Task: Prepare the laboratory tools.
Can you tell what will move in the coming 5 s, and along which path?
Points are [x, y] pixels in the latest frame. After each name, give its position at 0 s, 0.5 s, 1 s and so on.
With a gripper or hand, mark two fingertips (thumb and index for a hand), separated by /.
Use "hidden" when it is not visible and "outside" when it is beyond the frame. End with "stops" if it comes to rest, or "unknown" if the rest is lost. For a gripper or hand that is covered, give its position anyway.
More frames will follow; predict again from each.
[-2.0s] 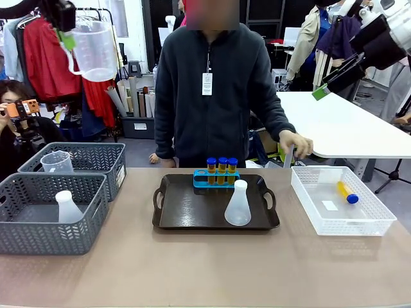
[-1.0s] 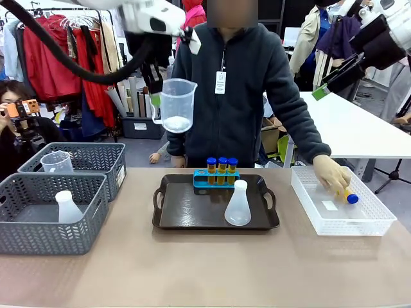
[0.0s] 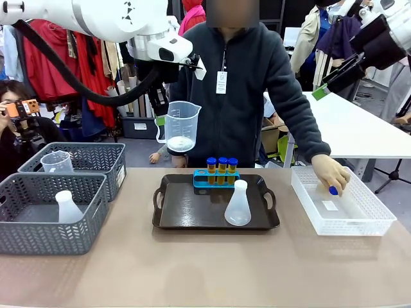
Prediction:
clear plastic measuring jug with handle: [180, 126] [187, 145] [194, 163] [200, 182] [200, 189] [200, 194] stops
blue-capped test tube of yellow liquid: [329, 185] [300, 147] [271, 109] [242, 71] [228, 44] [219, 20] [219, 8] [219, 6] [222, 8] [222, 48] [214, 100]
hand on the right: [328, 189]/[340, 195] [300, 145]/[308, 147] [272, 102]/[275, 99] [245, 59]/[243, 51] [231, 29]/[228, 24] [223, 12]/[220, 7] outside outside outside [225, 44]/[220, 40] [217, 87]/[211, 85]
robot's left gripper: [161, 123]/[160, 120] [170, 138]/[170, 136] [181, 159]/[181, 157] [185, 177]/[184, 175] [185, 188]/[184, 186] [184, 191]/[183, 189] [185, 192]/[182, 184] [184, 190]/[180, 175] [182, 187]/[179, 172] stops

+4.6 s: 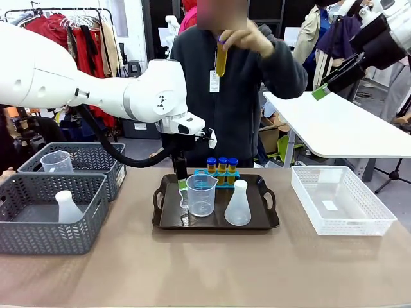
blue-capped test tube of yellow liquid: [222, 58] [212, 110] [202, 162] [202, 171] stops
hand on the right: [225, 44]/[220, 40] [215, 98]/[209, 97] [204, 152]/[198, 153] [203, 158]/[197, 160] [233, 148]/[234, 146] [245, 167]/[249, 171] outside outside outside outside outside
robot's left gripper: [183, 187]/[179, 173] [181, 185]/[177, 171] [174, 156]/[171, 146] [159, 117]/[156, 108] [155, 89]/[152, 79] [148, 78]/[144, 67] [139, 76]/[135, 65] [140, 74]/[135, 63] [141, 75]/[136, 63] [141, 75]/[136, 63] [136, 82]/[131, 70]

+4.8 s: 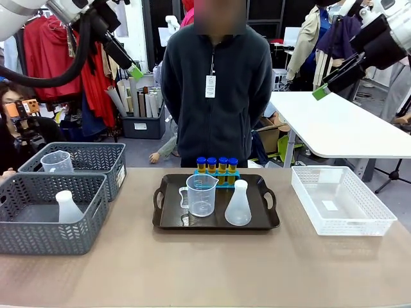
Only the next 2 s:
robot's left gripper: [139, 77]/[134, 65] [131, 89]/[127, 77] stops

